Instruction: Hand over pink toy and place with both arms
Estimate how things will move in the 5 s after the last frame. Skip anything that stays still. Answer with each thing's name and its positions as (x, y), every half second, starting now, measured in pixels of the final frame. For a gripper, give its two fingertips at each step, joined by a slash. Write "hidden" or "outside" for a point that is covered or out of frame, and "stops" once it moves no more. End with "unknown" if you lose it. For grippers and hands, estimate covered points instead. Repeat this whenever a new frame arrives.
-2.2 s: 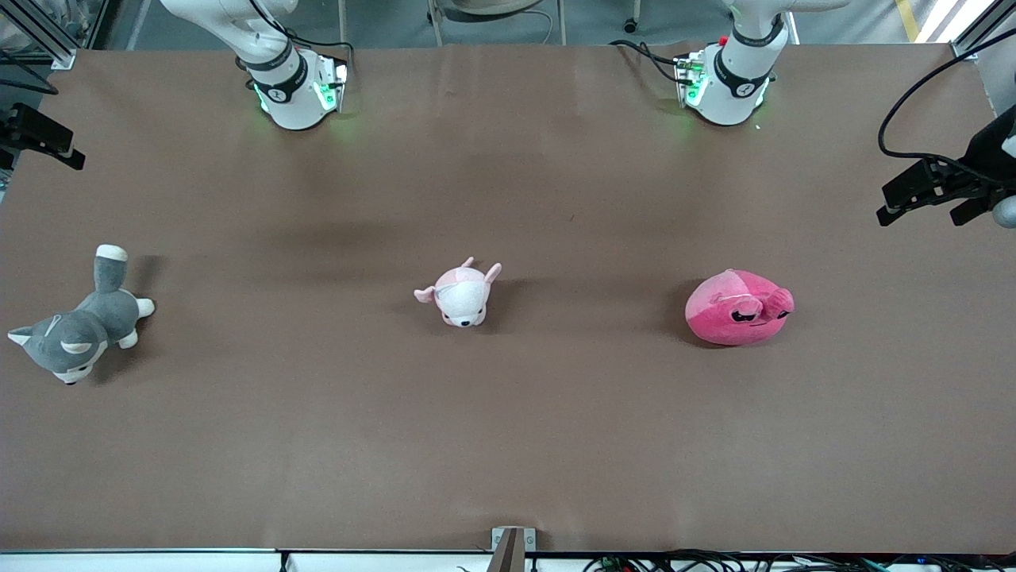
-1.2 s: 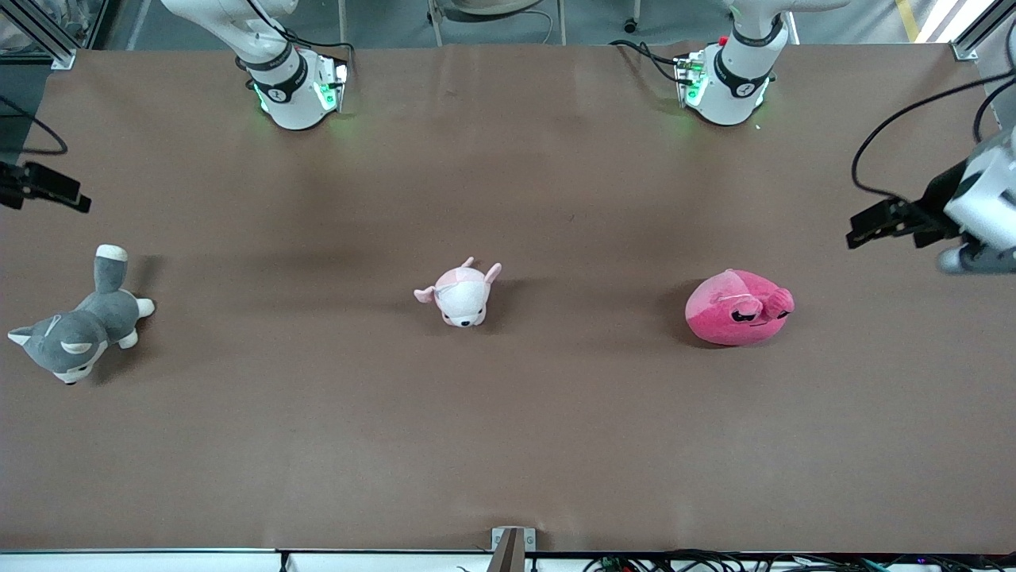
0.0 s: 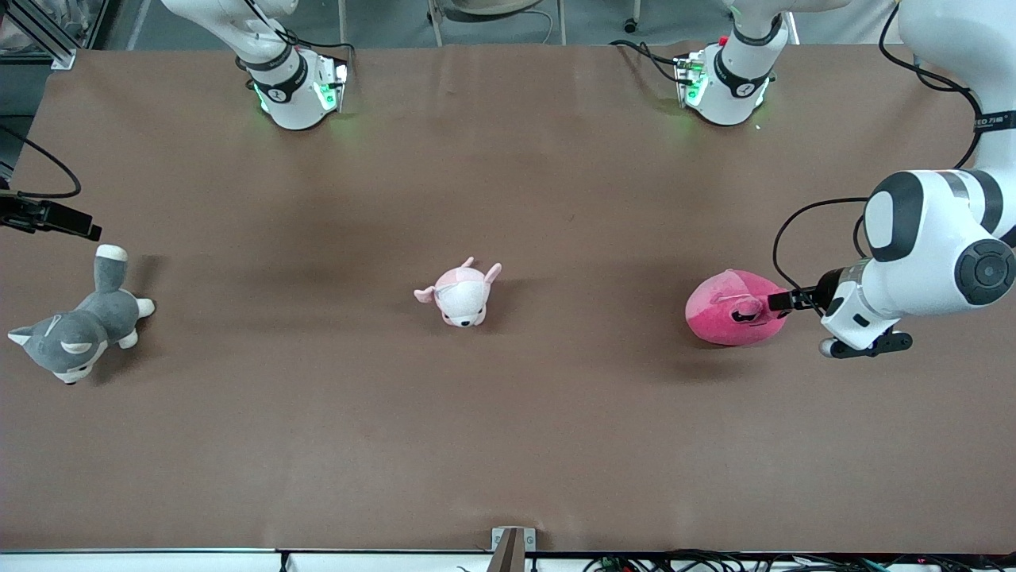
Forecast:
bright pink round plush toy: (738, 308) (738, 308) (738, 309) (730, 304) (686, 274) (563, 223) (456, 202) (442, 202) stops
robot's left gripper: (772, 304)/(818, 298) (771, 307)/(801, 302) (775, 309)/(781, 308) (772, 292)/(778, 291) (718, 256)/(724, 255) (582, 196)/(589, 195) (463, 175)/(469, 175) (443, 177)/(450, 177) stops
robot's right gripper: (36, 225)/(96, 233) (43, 224)/(101, 236) (48, 223)/(105, 238) (69, 220)/(123, 240) (115, 212)/(162, 244) (195, 198)/(231, 239) (280, 161)/(310, 208) (317, 146)/(342, 194) (373, 152)/(392, 198) (390, 150)/(408, 193) (400, 166)/(406, 181)

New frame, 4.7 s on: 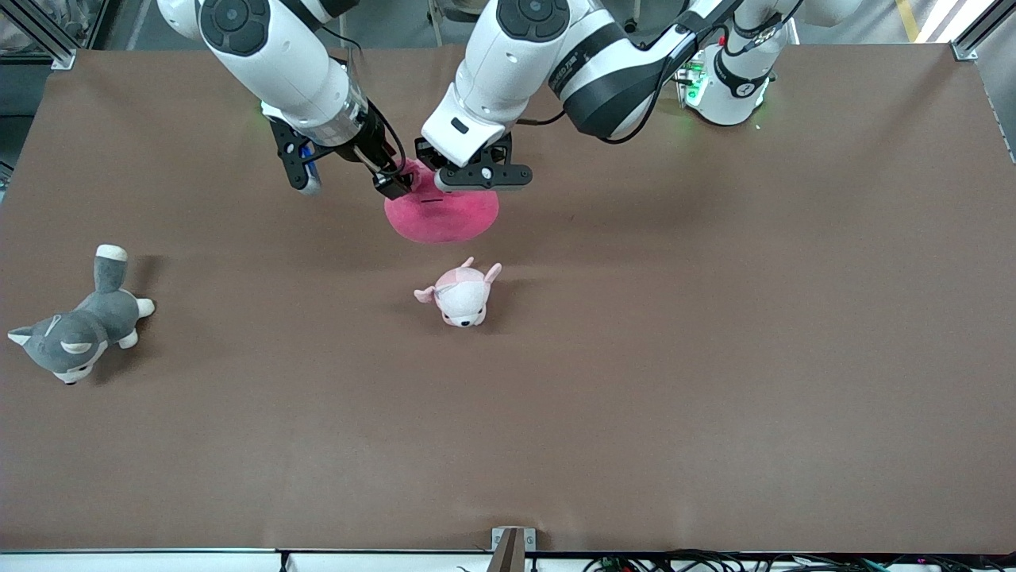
bright pink round plush toy: (441, 202) (443, 201) (431, 201) (392, 204) (325, 229) (265, 266) (273, 283) (274, 291) stops
robot's left gripper: (441, 175)/(448, 175) (441, 176)/(448, 176) (437, 175)/(450, 175) (425, 161)/(479, 163) (578, 155)/(642, 153) (772, 201)/(836, 194) (895, 221)/(958, 218) (906, 222)/(973, 217) (907, 222)/(973, 217) (920, 224)/(985, 217) (905, 226)/(972, 219)
robot's right gripper: (393, 153)/(409, 190) (403, 172)/(404, 176) (401, 173)/(403, 177) (371, 165)/(373, 170) (278, 200)/(280, 204) (220, 255)/(222, 259) (235, 270)/(238, 274) (221, 265)/(240, 290) (137, 283)/(179, 299) (56, 271)/(115, 276) (26, 260)/(89, 265)

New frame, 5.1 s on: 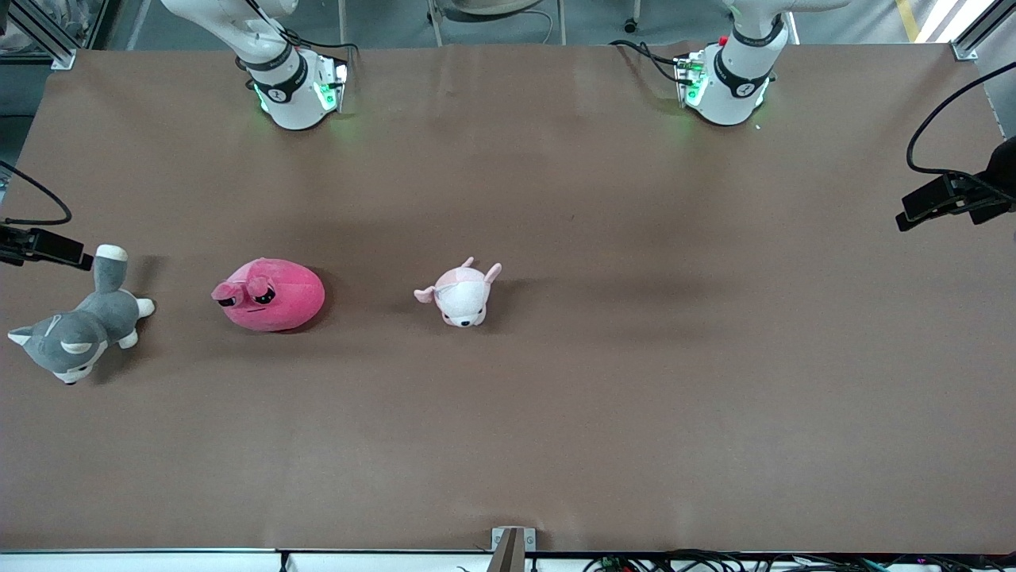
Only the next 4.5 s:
robot's left gripper: (902, 225)/(970, 218) (902, 224)/(969, 218) (906, 225)/(974, 217) (909, 225)/(977, 217) (913, 218)/(981, 211) (908, 202)/(975, 195) (901, 202)/(968, 195) stops
robot's right gripper: (24, 258)/(88, 263) (17, 226)/(82, 230) (16, 190)/(81, 193) (4, 167)/(69, 170) (1, 164)/(67, 167) (2, 165)/(69, 168) (7, 166)/(75, 168) (18, 165)/(86, 165) stops

